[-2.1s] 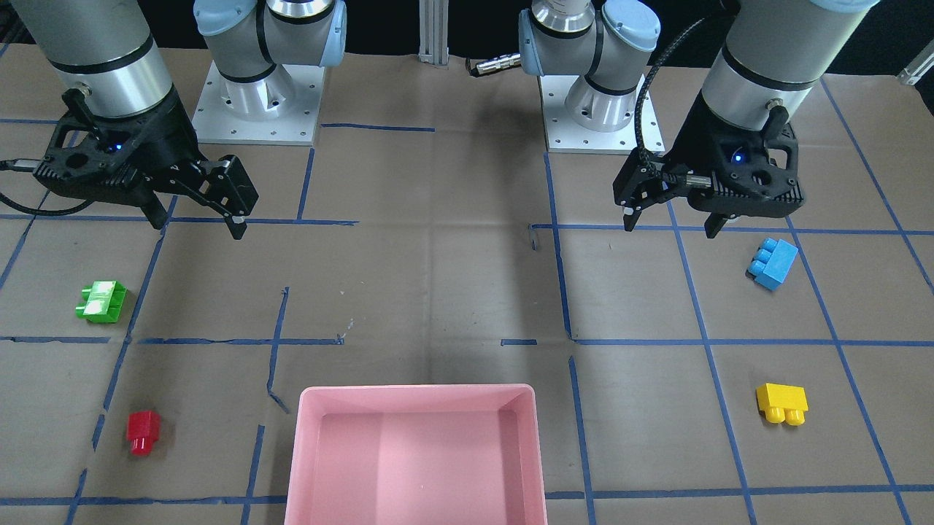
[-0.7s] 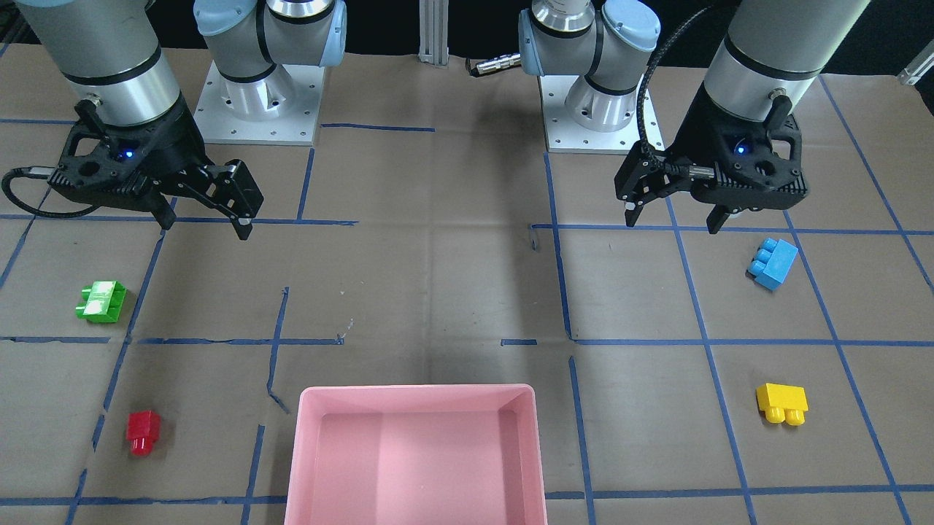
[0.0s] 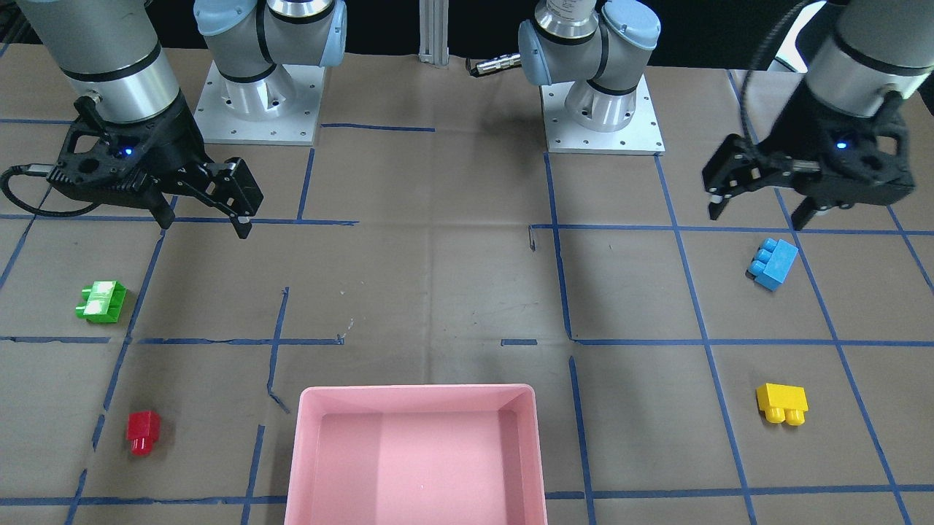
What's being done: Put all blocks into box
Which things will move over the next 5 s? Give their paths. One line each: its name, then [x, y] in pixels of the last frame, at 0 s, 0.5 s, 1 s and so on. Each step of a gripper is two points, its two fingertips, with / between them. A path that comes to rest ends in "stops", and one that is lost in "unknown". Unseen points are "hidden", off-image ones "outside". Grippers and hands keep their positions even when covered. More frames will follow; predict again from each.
robot's left gripper: [820, 221]/[746, 211] [899, 182]/[833, 161] [897, 179]/[842, 144] [862, 213]/[813, 179] [827, 243]/[783, 211] [810, 269]/[767, 239] [796, 280]/[754, 252] [789, 277]/[749, 250] [789, 274]/[749, 247] [781, 275]/[741, 247] [779, 275]/[745, 250]
robot's right gripper: [245, 236]/[174, 226] [242, 238]/[172, 228] [171, 240]/[98, 232] [64, 239]/outside [89, 259]/[23, 254] [111, 276]/[48, 279] [98, 301]/[37, 305] [118, 297]/[61, 301] [125, 297]/[70, 301] [125, 297]/[71, 301] [121, 301]/[82, 303]

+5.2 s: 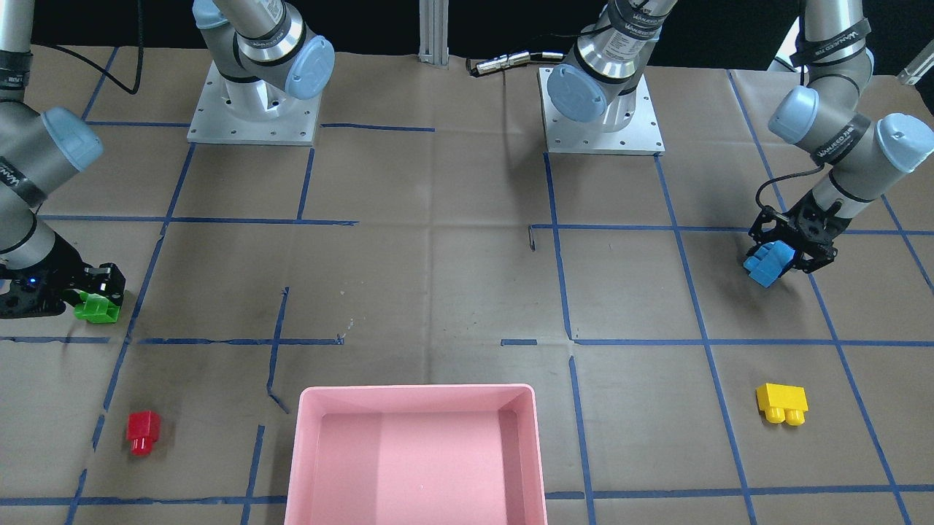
green block: [98, 305] [82, 301] [55, 304] [56, 315] [163, 355] [270, 396] [338, 423] [351, 432] [363, 440] stops
blue block: [769, 262] [777, 262] [842, 279] [880, 304] [801, 359] [723, 413] [652, 448] [591, 457] [531, 466] [502, 472] [494, 476]
robot's left gripper: [775, 273]/[749, 255] [786, 274]/[759, 256] [857, 284]/[822, 266] [897, 319]/[854, 298] [849, 361]/[803, 344] [751, 433]/[704, 427] [654, 448]/[610, 451] [600, 460]/[556, 469] [556, 462]/[514, 474] [511, 468]/[465, 484] [553, 471]/[485, 489]
robot's right gripper: [118, 301]/[83, 303] [104, 295]/[67, 297] [63, 289]/[21, 289] [76, 310]/[32, 310] [159, 364]/[118, 367] [294, 413]/[255, 417] [383, 410]/[346, 413] [395, 418]/[338, 424] [318, 420]/[259, 425] [200, 392]/[130, 393] [160, 394]/[86, 397]

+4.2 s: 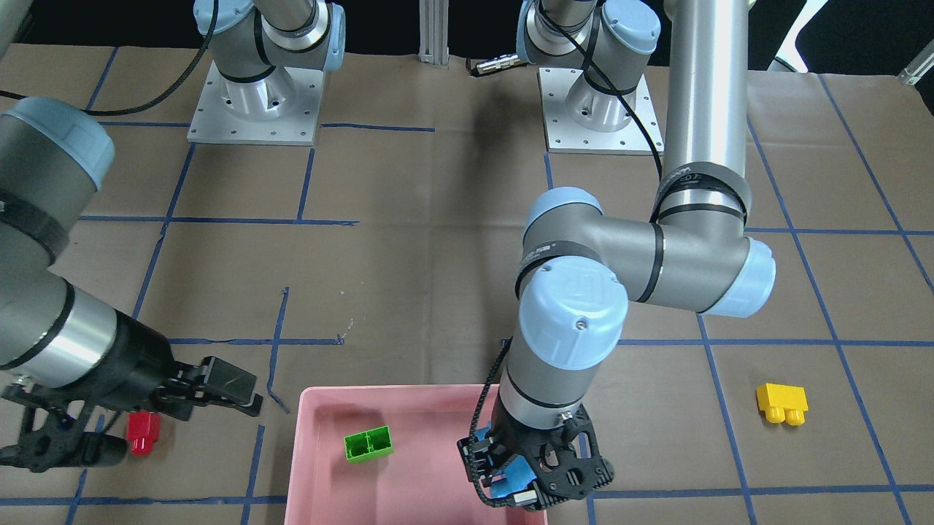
blue block: [508, 470] [499, 474] [490, 478] [481, 482] stops
red block: [143, 432] [143, 432] [143, 432] [143, 432] [143, 432] [142, 432] [130, 433] [117, 434] [105, 435] [150, 439] [232, 434]
robot's left gripper: [532, 463]/[490, 477] [517, 467]/[459, 487] [609, 472]/[539, 486] [785, 461]/[711, 461] [881, 431]/[811, 423] [904, 411]/[839, 402] [924, 404]/[863, 407] [911, 389]/[874, 422] [849, 369]/[844, 422] [795, 370]/[797, 417] [784, 372]/[788, 420]
robot's right gripper: [267, 410]/[204, 414] [179, 389]/[107, 389] [155, 399]/[83, 404] [168, 401]/[102, 410] [172, 398]/[109, 411] [175, 411]/[113, 423] [169, 420]/[120, 430] [157, 425]/[134, 430] [125, 424]/[99, 429] [146, 419]/[121, 420] [270, 426]/[246, 423]

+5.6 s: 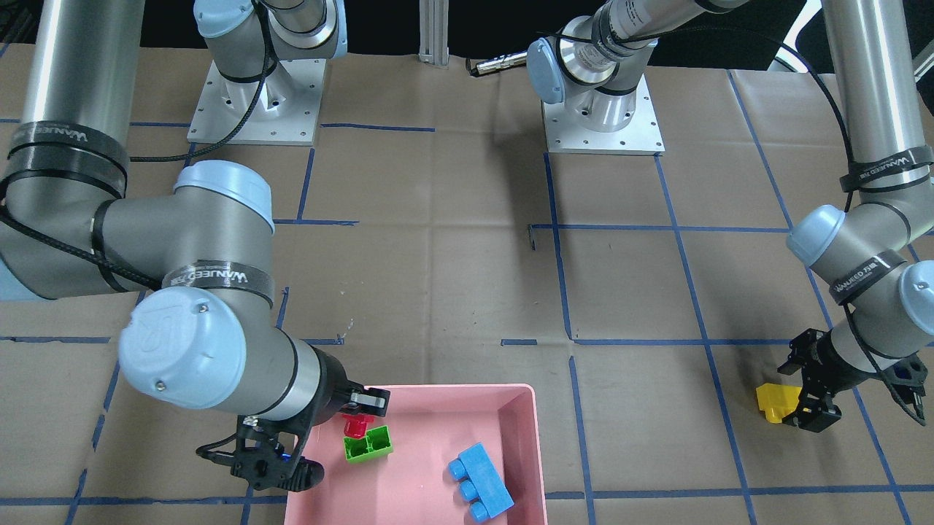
red block: [358, 421] [408, 469] [426, 476] [439, 480] stops
yellow block: [782, 404] [782, 404] [780, 406] [780, 407] [788, 410] [791, 413] [754, 419] [717, 424] [657, 435] [550, 457] [482, 468]
robot's left gripper: [783, 376]/[788, 422] [784, 383]/[790, 429] [776, 390]/[782, 430] [773, 396]/[778, 429] [779, 399]/[786, 432] [796, 405]/[804, 439] [779, 413]/[779, 448] [748, 414]/[732, 446] [668, 427]/[628, 444] [576, 457]/[527, 466] [502, 460]/[448, 464]
robot's right gripper: [399, 420]/[376, 415] [426, 457]/[402, 452] [439, 465]/[377, 453] [378, 454]/[306, 452] [345, 369]/[270, 372] [332, 270]/[260, 272] [328, 233]/[258, 235] [315, 189]/[243, 188] stops

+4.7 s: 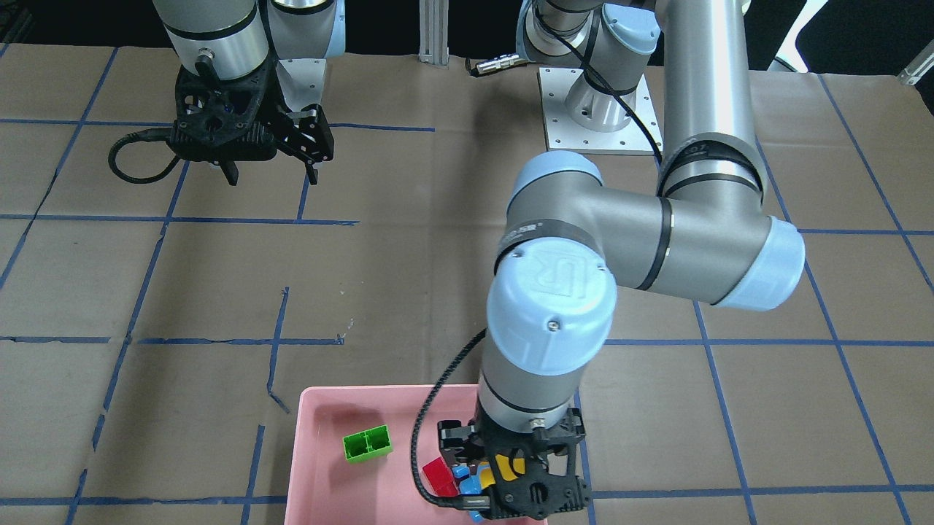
yellow block: [505, 467] [466, 469] hidden hidden hidden hidden hidden hidden hidden hidden hidden
robot's left gripper: [534, 460]/[483, 466] [501, 465]/[436, 469] [531, 465]/[454, 471] [677, 431]/[600, 445] [722, 340]/[650, 349] [640, 264]/[569, 266] [670, 229]/[596, 224] [700, 225]/[626, 219] stops

